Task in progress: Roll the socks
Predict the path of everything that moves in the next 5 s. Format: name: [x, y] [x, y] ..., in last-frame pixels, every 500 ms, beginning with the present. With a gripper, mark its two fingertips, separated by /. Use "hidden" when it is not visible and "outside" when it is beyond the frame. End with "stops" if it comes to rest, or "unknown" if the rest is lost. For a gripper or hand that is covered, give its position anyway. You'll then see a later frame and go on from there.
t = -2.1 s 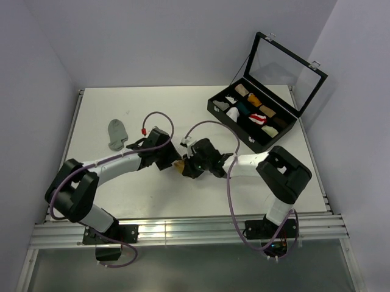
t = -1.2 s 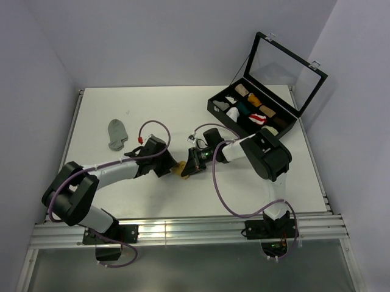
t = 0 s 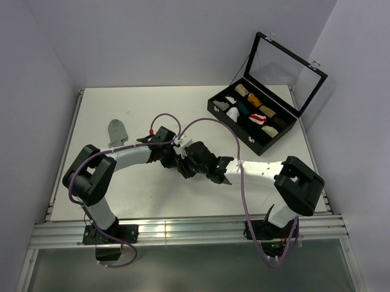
robot's left gripper: [179, 165]/[180, 164] [179, 165]/[180, 164] [177, 162]/[179, 161] [163, 163]/[173, 156] [157, 169]/[168, 160] [165, 171]/[174, 164] [172, 167]/[175, 165] [175, 165]/[177, 164] [175, 165]/[177, 164] [175, 165]/[177, 163] [173, 162]/[176, 161]
robot's right gripper: [178, 169]/[184, 165] [183, 172]/[188, 167] [183, 167]/[184, 166] [182, 167]/[182, 167] [179, 173]/[179, 173] [179, 173]/[179, 173] [180, 172]/[180, 172] [182, 163]/[189, 160] [177, 176]/[184, 167] stops

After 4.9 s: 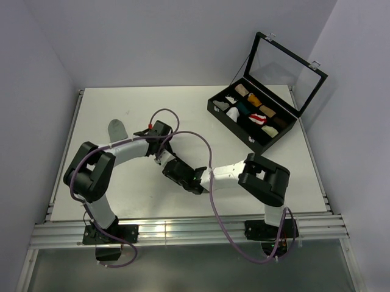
yellow sock: hidden hidden [176, 162] [176, 164] [176, 166] [176, 168] [175, 169] [175, 168] [174, 167] [204, 149] [236, 129]
robot's left gripper: [174, 163]/[176, 162] [168, 160]/[175, 156] [160, 158]/[170, 150] [167, 162]/[175, 154] [171, 161]/[173, 160] [173, 161]/[174, 161] [173, 162]/[173, 161] [173, 162]/[173, 162] [173, 161]/[174, 161] [155, 147]/[166, 138] [107, 125]/[125, 113]
robot's right gripper: [177, 174]/[183, 167] [179, 166]/[179, 166] [179, 166]/[179, 166] [178, 168]/[178, 168] [177, 170]/[178, 169] [180, 175]/[188, 168] [178, 173]/[187, 165] [173, 172]/[181, 164] [176, 168]/[177, 167] [190, 172]/[192, 170] [229, 133]/[231, 132]

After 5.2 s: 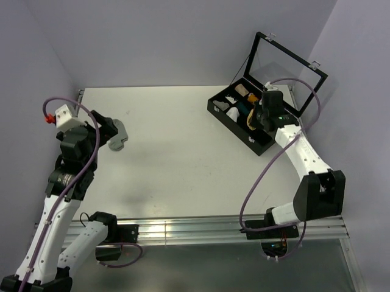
yellow sock: [251, 120] [249, 124] [249, 128] [247, 129] [247, 128] [245, 126] [245, 126] [245, 126] hidden hidden [245, 126]
grey sock: [117, 134] [117, 134] [117, 134] [117, 134] [117, 134] [117, 134] hidden [117, 134] [118, 134] [144, 145] [181, 160]
robot's left gripper: [90, 132]/[110, 118] [91, 144]/[110, 130] [90, 143]/[110, 130] [91, 144]/[111, 131] [91, 143]/[111, 131] [93, 144]/[113, 131] [111, 139]/[130, 129] [114, 129]/[130, 117] [118, 133]/[132, 122] [143, 136]/[158, 127] [184, 160]/[201, 157]
robot's right gripper: [250, 121]/[252, 122] [246, 125]/[249, 125] [247, 129]/[250, 130] [245, 130]/[247, 131] [241, 127]/[249, 130] [243, 123]/[254, 125] [248, 112]/[261, 115] [243, 120]/[259, 122] [240, 122]/[256, 123] stops

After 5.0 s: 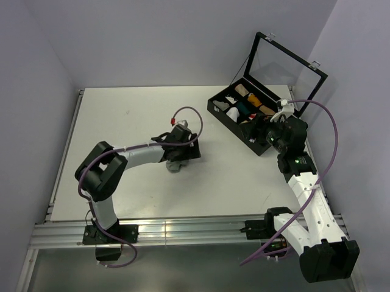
robot's left gripper: [182, 158]/[200, 155] [185, 147]/[204, 144] [139, 144]/[155, 132] [117, 147]/[134, 136] [118, 152]/[136, 142] [119, 152]/[136, 142] [121, 151]/[138, 141] [137, 157]/[153, 148] [153, 166]/[169, 159] [158, 172]/[171, 166] [164, 169]/[175, 165]
robot's right gripper: [240, 124]/[256, 125] [230, 129]/[246, 127] [193, 162]/[206, 151] [173, 179]/[184, 165] [172, 181]/[180, 168] [173, 176]/[179, 167] [175, 175]/[175, 175] [172, 171]/[172, 171] [177, 172]/[177, 172] [179, 169]/[179, 169] [179, 169]/[179, 169]

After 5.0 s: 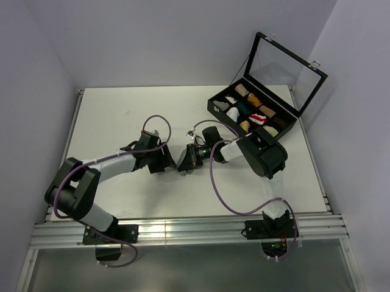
grey sock: [185, 162] [185, 162] [185, 162] [186, 161] [187, 159] [187, 158] [187, 158] [187, 157] stops
robot's left gripper: [164, 169]/[175, 165] [167, 169]/[176, 166] [166, 170]/[174, 168] [169, 168]/[176, 166] [172, 165]/[176, 164] stops
robot's right gripper: [179, 169]/[179, 169] [179, 169]/[179, 169] [179, 169]/[179, 169] [179, 169]/[179, 169] [181, 161]/[186, 160] [181, 163]/[183, 162] [184, 163]/[185, 163] [185, 164]/[186, 164] [187, 163]/[189, 162] [182, 166]/[187, 163] [188, 162]/[188, 162]

